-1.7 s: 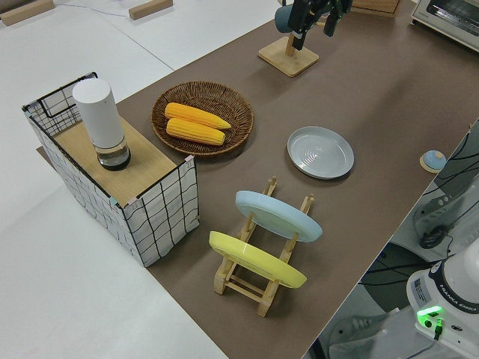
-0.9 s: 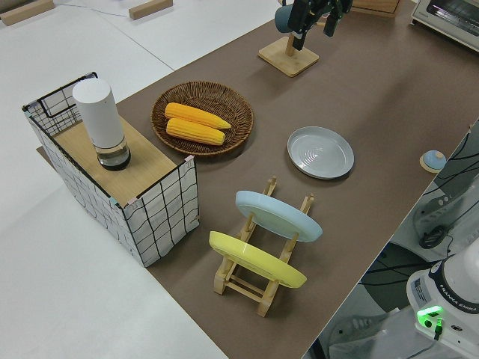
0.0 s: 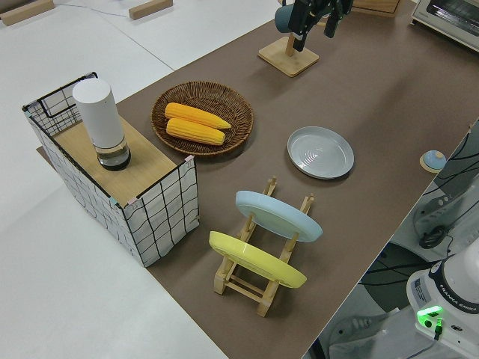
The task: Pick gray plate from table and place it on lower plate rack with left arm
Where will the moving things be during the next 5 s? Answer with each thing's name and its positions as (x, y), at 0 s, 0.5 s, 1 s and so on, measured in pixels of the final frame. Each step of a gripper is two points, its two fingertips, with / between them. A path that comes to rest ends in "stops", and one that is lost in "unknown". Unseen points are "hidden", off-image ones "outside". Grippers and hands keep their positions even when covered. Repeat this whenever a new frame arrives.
robot gripper: (298, 50)/(329, 37) (300, 74)/(330, 59) (302, 97)/(330, 81) (304, 120)/(330, 103) (300, 141)/(324, 123) (296, 162)/(318, 144) (294, 171)/(315, 153) (292, 175)/(312, 157) (295, 174)/(306, 163) (297, 172)/(300, 168) (299, 171)/(302, 167)

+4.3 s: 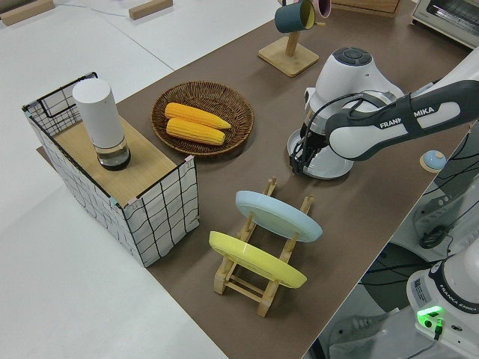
gray plate: (320, 153) (321, 152) (322, 151) (327, 143) (331, 133) (335, 124) (331, 128) (326, 132) (320, 140) (313, 149) (307, 162)
robot gripper: (297, 172)/(300, 168) (298, 171)/(301, 167) (299, 171)/(302, 166) (307, 155)/(310, 150) (312, 140)/(315, 136) (316, 128)/(319, 124) (321, 121)/(324, 119) (325, 118)/(327, 116) (321, 125)/(323, 123) (317, 132)/(319, 130) (312, 145)/(314, 143)

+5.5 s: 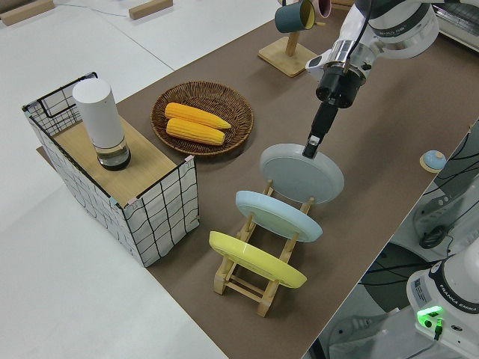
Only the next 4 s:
gray plate: (302, 174) (299, 178) (296, 182) stops
robot gripper: (308, 156)/(309, 154) (306, 159)/(308, 156) (305, 163)/(308, 158) (306, 146)/(309, 142) (308, 117)/(312, 112) (311, 88)/(314, 82) (314, 69)/(322, 60) (316, 54)/(331, 40) (318, 39)/(341, 21)

